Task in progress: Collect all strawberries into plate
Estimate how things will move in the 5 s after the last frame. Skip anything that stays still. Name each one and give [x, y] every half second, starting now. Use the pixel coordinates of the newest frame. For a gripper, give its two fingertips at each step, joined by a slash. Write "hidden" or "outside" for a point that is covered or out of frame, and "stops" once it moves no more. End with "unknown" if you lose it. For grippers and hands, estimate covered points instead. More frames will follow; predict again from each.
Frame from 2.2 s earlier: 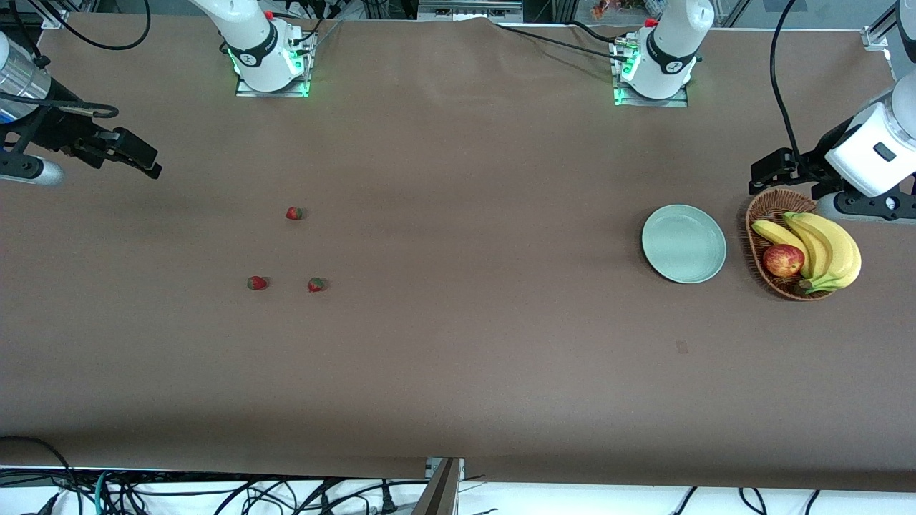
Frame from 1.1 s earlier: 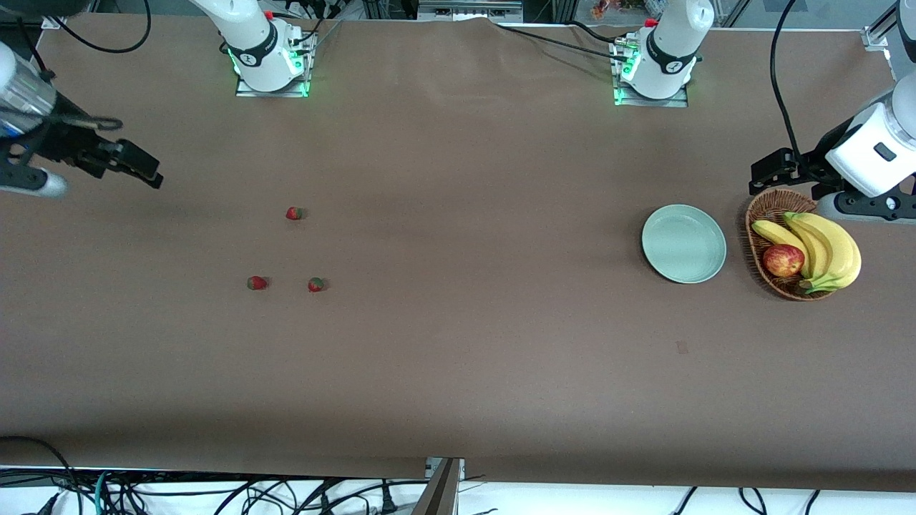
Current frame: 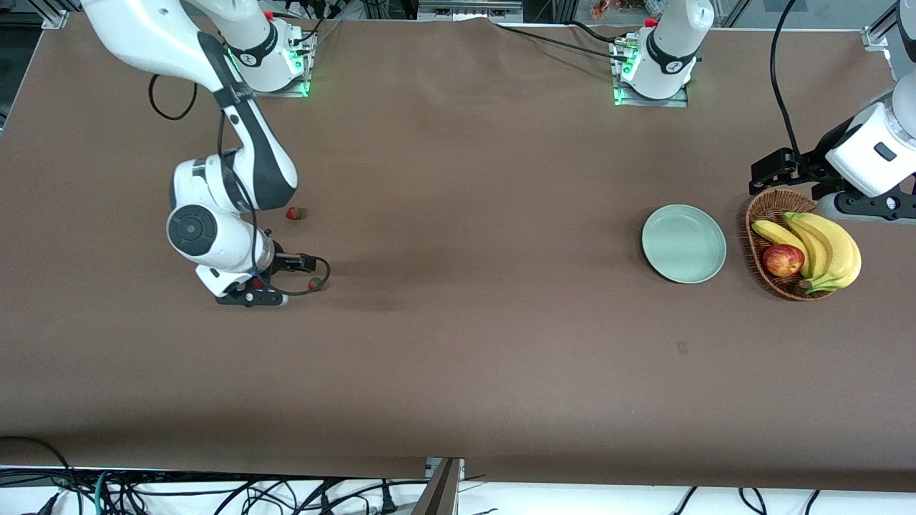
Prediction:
red strawberry: [316, 285] hidden hidden hidden [426, 286] [507, 274] [515, 269] [515, 269] hidden hidden hidden
robot's left gripper: [752, 189]/[810, 193] [752, 190]/[810, 194] [752, 190]/[810, 194] [752, 190]/[810, 194] [753, 190]/[810, 194] [753, 190]/[811, 194] [750, 190]/[807, 194] [676, 216]/[728, 219] [555, 263]/[599, 262] [505, 280]/[544, 277] [504, 279]/[540, 275]
robot's right gripper: [265, 267]/[305, 269] [291, 284]/[325, 285] [300, 286]/[319, 286] [319, 290]/[332, 291] [417, 287]/[429, 290] [513, 272]/[524, 274] [500, 279]/[527, 286] [405, 293]/[437, 304] [294, 283]/[329, 288] [266, 230]/[297, 238] [275, 209]/[303, 217]

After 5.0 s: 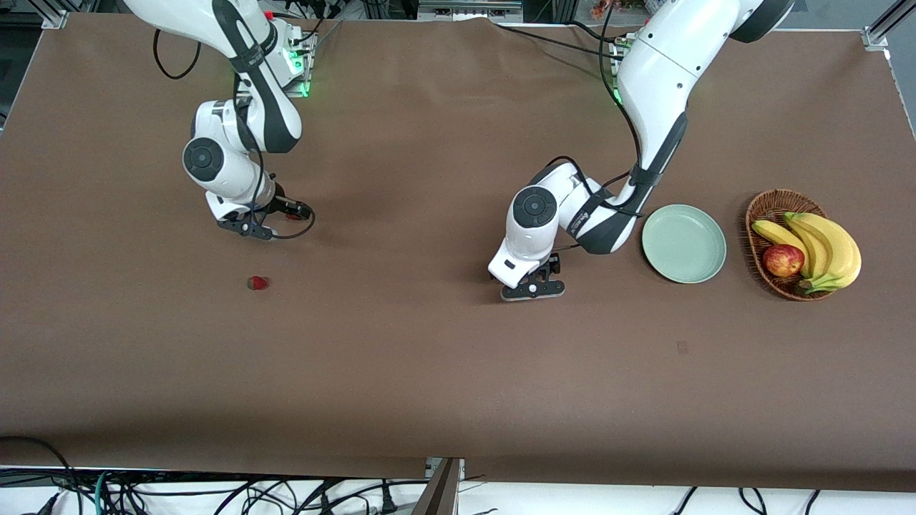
red strawberry: [293, 213] [293, 213] [294, 219] [320, 241] [392, 269] [448, 287] [467, 280] [486, 274] [499, 269] [499, 269] hidden
robot's left gripper: [504, 279]/[541, 275] [502, 273]/[536, 269] [509, 272]/[523, 270] [576, 267]/[591, 265] [680, 252]/[694, 252] [682, 241]/[697, 241] [671, 241]/[708, 244] [663, 251]/[705, 256] [568, 249]/[609, 248] [510, 262]/[548, 256] [488, 275]/[525, 268]
robot's right gripper: [275, 208]/[303, 216] [283, 210]/[304, 215] [289, 213]/[301, 216] [299, 240]/[312, 243] [362, 284]/[375, 288] [468, 280]/[480, 285] [502, 263]/[515, 269] [458, 267]/[491, 284] [309, 281]/[351, 290] [222, 284]/[262, 282] [228, 275]/[262, 273]

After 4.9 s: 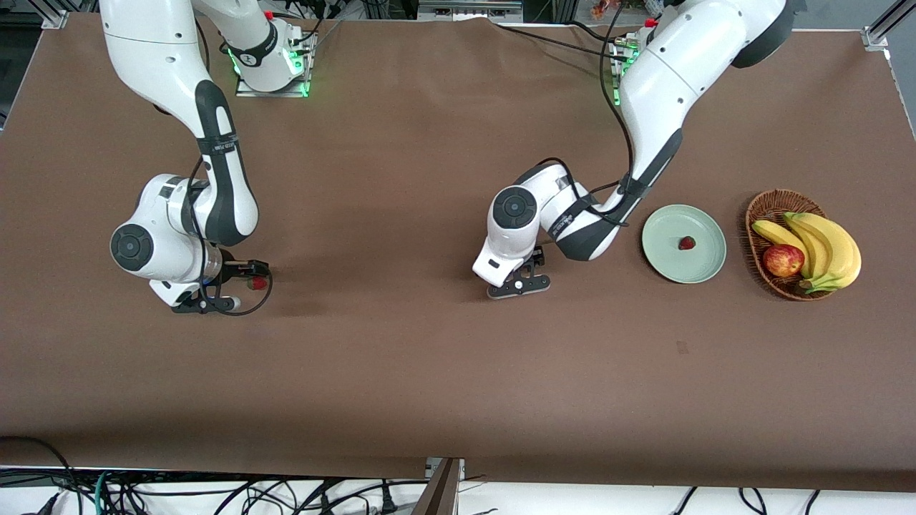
red strawberry: [258, 283] [258, 283] [258, 283] [268, 285] [311, 280] hidden [400, 243] [418, 231] [431, 235] [454, 238] [478, 241]
robot's left gripper: [489, 274]/[526, 267] [491, 278]/[515, 273] [508, 282]/[511, 282] [500, 281]/[518, 276] [484, 269]/[514, 259] [505, 271]/[518, 267] [588, 287]/[602, 283] [665, 261]/[679, 259] [673, 238]/[688, 236] [667, 238]/[704, 237] [670, 250]/[713, 251]
robot's right gripper: [227, 275]/[261, 273] [237, 280]/[265, 279] [246, 281]/[260, 281] [256, 283]/[269, 283] [342, 264]/[356, 268] [391, 238]/[404, 246] [396, 235]/[409, 243] [411, 224]/[424, 233] [421, 228]/[433, 236] [425, 231]/[437, 239] [453, 237]/[465, 245]

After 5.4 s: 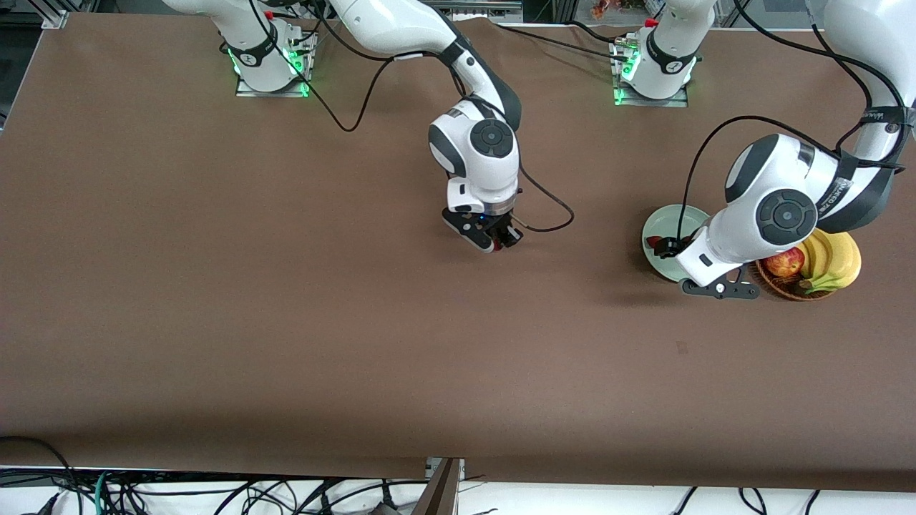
robot's left gripper: [664, 253]/[708, 257] [664, 254]/[708, 257] [664, 254]/[708, 257] [638, 257]/[681, 259] [556, 244]/[596, 243] [501, 238]/[538, 233] [496, 245]/[532, 239] [498, 249]/[529, 243] [505, 248]/[518, 246] [554, 262]/[567, 258] [663, 265]/[676, 263]
robot's right gripper: [490, 238]/[500, 247] [507, 234]/[517, 243] [502, 225]/[526, 246] [458, 215]/[491, 240] [392, 222]/[431, 245] [334, 230]/[375, 253] [273, 208]/[320, 226] [213, 180]/[263, 193] [164, 161]/[215, 169] [124, 157]/[175, 161] [117, 154]/[170, 156]

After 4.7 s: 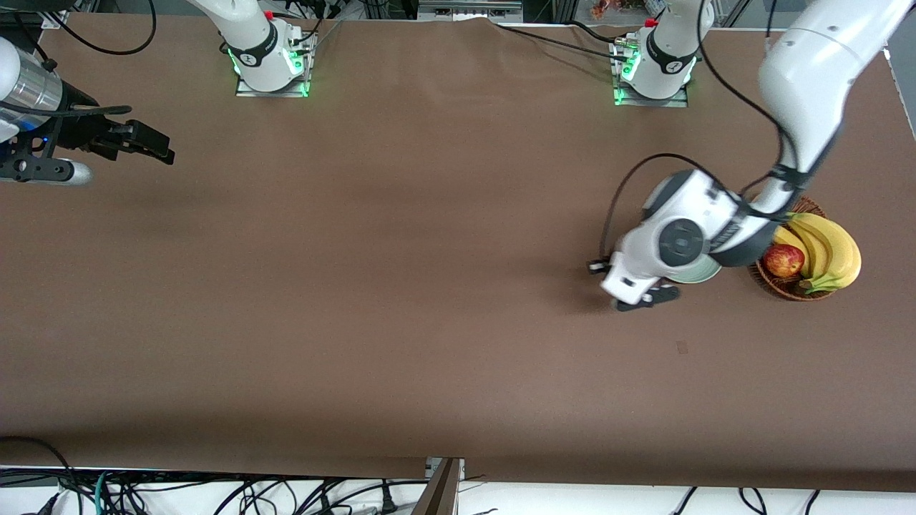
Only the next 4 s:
red strawberry: hidden hidden [690, 260] [672, 257] [658, 255] stops
robot's left gripper: [601, 266]/[615, 263] [689, 261]/[702, 259] [685, 255]/[705, 254] [695, 257]/[738, 256] [760, 251]/[811, 254] [777, 238]/[830, 248] [757, 208]/[816, 218] [744, 203]/[799, 211] [740, 201]/[795, 209]
robot's right gripper: [119, 156]/[170, 160] [116, 155]/[169, 157] [112, 157]/[165, 158] [100, 157]/[155, 160] stops

